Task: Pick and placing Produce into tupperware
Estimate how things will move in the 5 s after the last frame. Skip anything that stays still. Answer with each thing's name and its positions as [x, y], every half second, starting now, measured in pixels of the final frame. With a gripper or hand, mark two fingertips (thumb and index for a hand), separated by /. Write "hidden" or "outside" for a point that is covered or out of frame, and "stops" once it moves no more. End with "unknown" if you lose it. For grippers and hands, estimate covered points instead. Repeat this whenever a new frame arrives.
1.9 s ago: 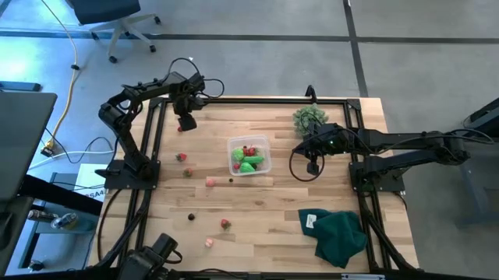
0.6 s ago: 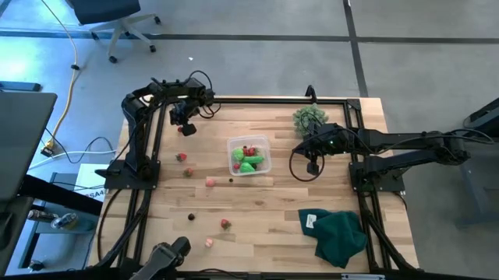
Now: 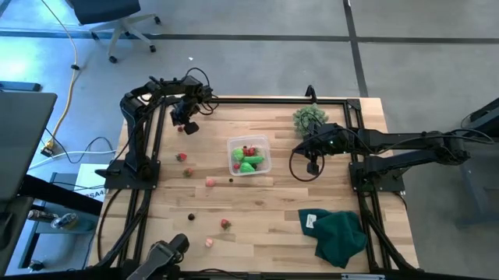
robot's left gripper: [174, 126]/[174, 126] [175, 129]/[175, 129] [182, 131]/[182, 131] [189, 132]/[189, 132] [189, 128]/[189, 128] [196, 123]/[196, 123] [198, 125]/[198, 125] [198, 121]/[198, 121] [201, 124]/[201, 124] stops

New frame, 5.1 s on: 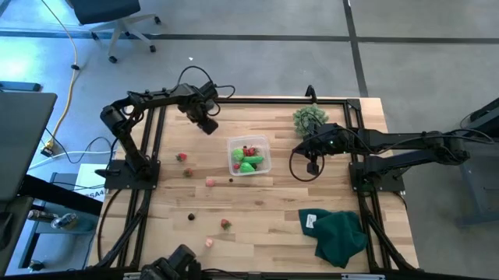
human hand: outside outside [186, 278]/[195, 275] [190, 278]/[198, 275] [191, 278]/[199, 275] [192, 278]/[199, 275] [190, 278]/[198, 275] [196, 278]/[205, 273] outside outside outside
robot's left gripper: [200, 123]/[203, 126] [199, 121]/[203, 124] [199, 119]/[204, 122] [201, 124]/[206, 126] [202, 125]/[207, 127] [202, 126]/[207, 128] [204, 126]/[206, 127] [204, 123]/[207, 125] [212, 122]/[214, 123] [234, 125]/[235, 128] [247, 148]/[248, 151]

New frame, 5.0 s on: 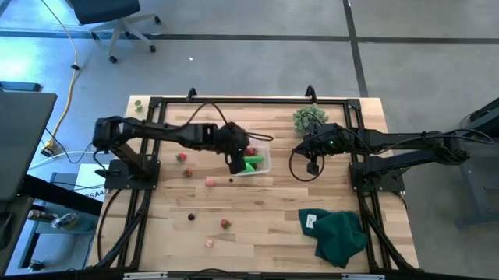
robot's left gripper: [247, 148]/[248, 151] [245, 156]/[246, 159] [243, 156]/[245, 160] [242, 153]/[244, 162] [223, 157]/[223, 162] [209, 159]/[210, 159] [192, 155]/[192, 155] [179, 146]/[181, 149] [172, 147]/[179, 153] [175, 148]/[182, 153] [177, 152]/[183, 157]

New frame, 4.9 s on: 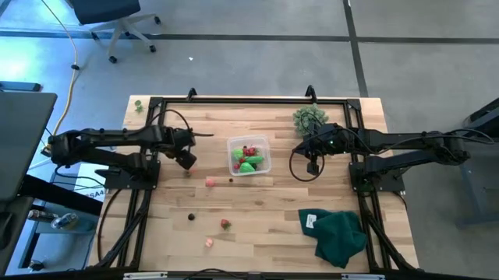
large red strawberry: hidden hidden hidden hidden hidden hidden hidden hidden [230, 138] [235, 142] [243, 147]
robot's left gripper: [177, 152]/[183, 156] [178, 154]/[185, 159] [180, 154]/[186, 159] [179, 154]/[185, 159] [179, 154]/[184, 158] [179, 154]/[184, 157] [182, 152]/[186, 156] [202, 142]/[206, 146] [221, 134]/[224, 139] [242, 138]/[245, 144] [246, 147]/[248, 152]

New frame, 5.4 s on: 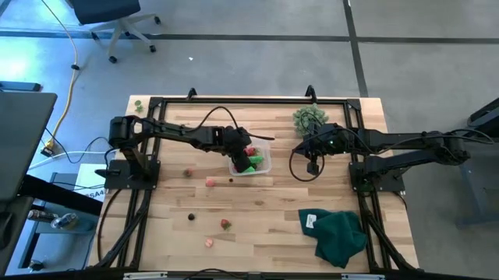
robot's left gripper: [244, 149]/[247, 154] [244, 146]/[247, 153] [249, 152]/[251, 159] [225, 158]/[225, 161] [194, 150]/[196, 153] [183, 160]/[190, 166] [183, 165]/[191, 171] [184, 168]/[192, 173] stops

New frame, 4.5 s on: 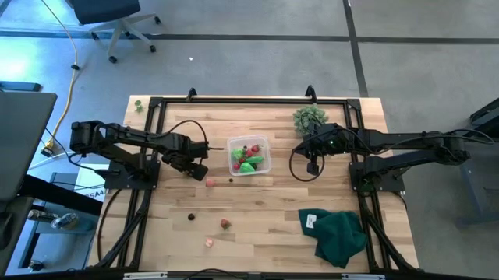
robot's left gripper: [185, 171]/[193, 175] [185, 169]/[193, 173] [184, 169]/[192, 173] [185, 170]/[191, 173] [185, 170]/[191, 173] [195, 162]/[201, 166] [217, 140]/[223, 145] [238, 143]/[242, 148] [241, 148]/[246, 154] stops

